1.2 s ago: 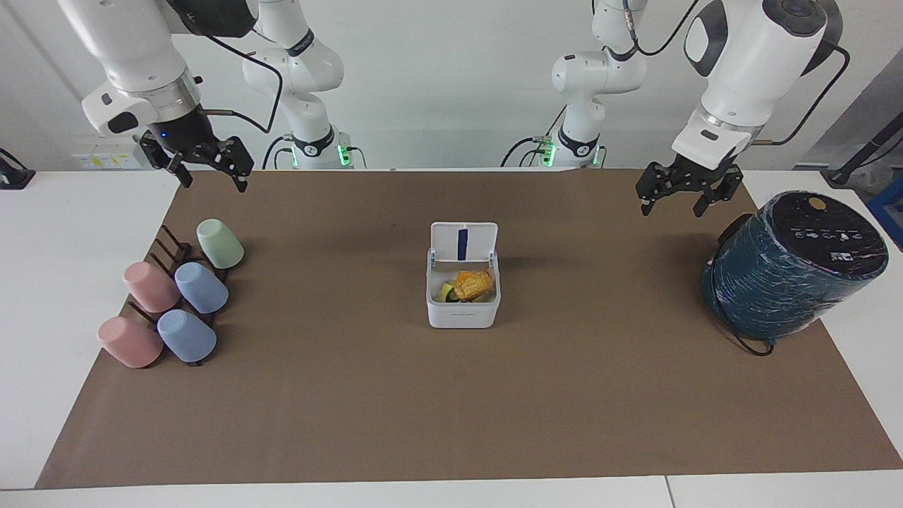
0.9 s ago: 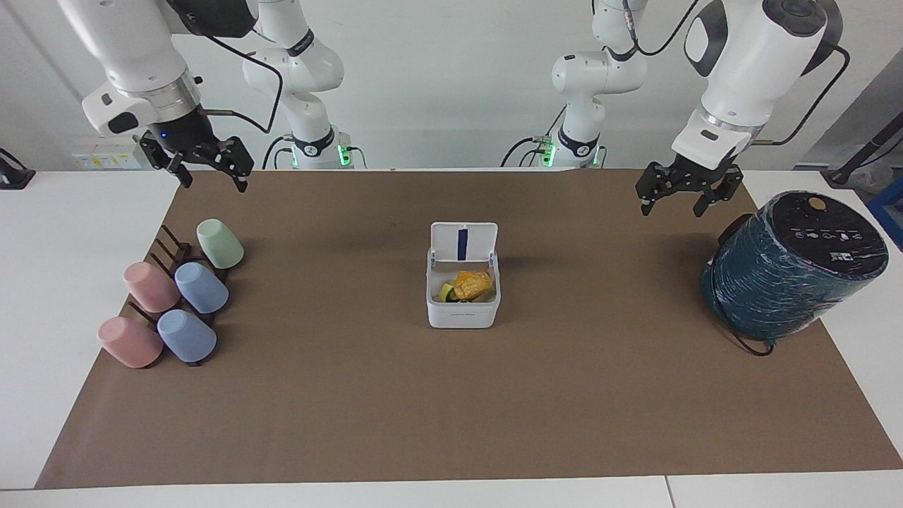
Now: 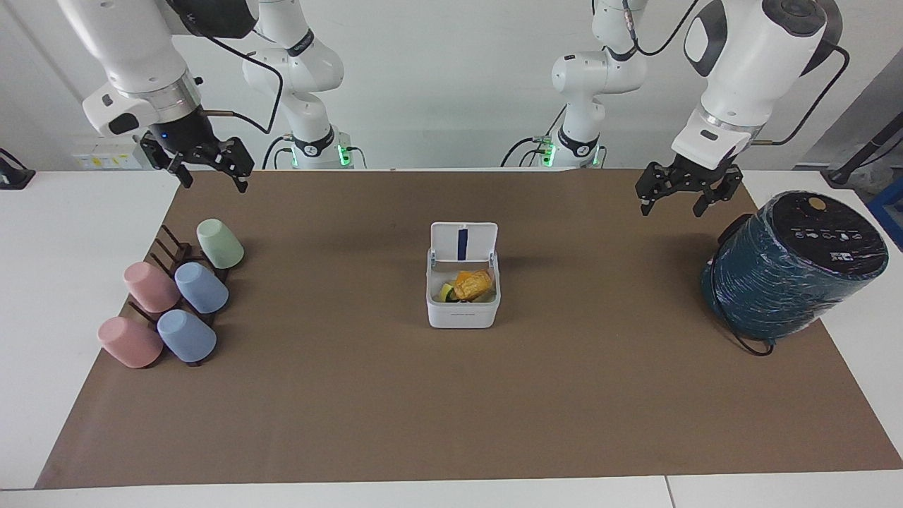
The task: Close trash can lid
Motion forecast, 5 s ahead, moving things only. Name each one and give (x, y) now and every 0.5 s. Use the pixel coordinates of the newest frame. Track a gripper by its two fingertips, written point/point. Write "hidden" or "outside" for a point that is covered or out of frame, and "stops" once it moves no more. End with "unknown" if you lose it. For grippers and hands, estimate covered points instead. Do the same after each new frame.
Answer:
white trash can lid: (463, 241) (463, 241) (463, 241) (463, 241) (463, 241) (463, 241) (463, 242) (463, 251) (463, 257) (463, 266) (463, 274)
robot's left gripper: (648, 212)/(697, 212) (648, 212)/(697, 212) (638, 210)/(686, 213) (560, 201)/(607, 203) (503, 203)/(532, 202) (482, 208)/(489, 208) (473, 224)/(473, 224) (468, 246)/(468, 246) (477, 260)/(477, 260) (473, 275)/(473, 275) (470, 287)/(471, 287)

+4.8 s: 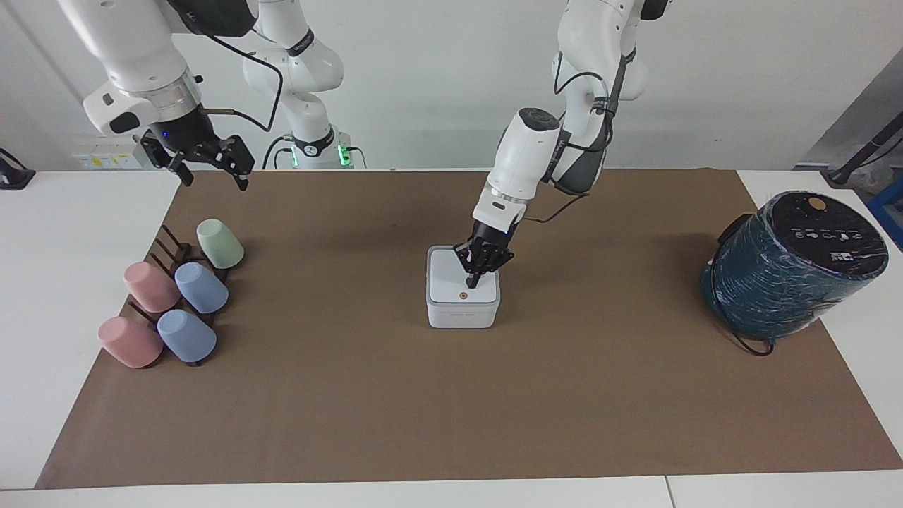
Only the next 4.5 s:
robot's left gripper: (470, 287)/(471, 287) (470, 289)/(470, 289) (470, 290)/(470, 290) (476, 280)/(477, 280) (526, 254)/(526, 254) (624, 230)/(624, 229) (659, 214)/(660, 214) (643, 208)/(679, 210) (636, 205)/(686, 208) (636, 205)/(686, 208)

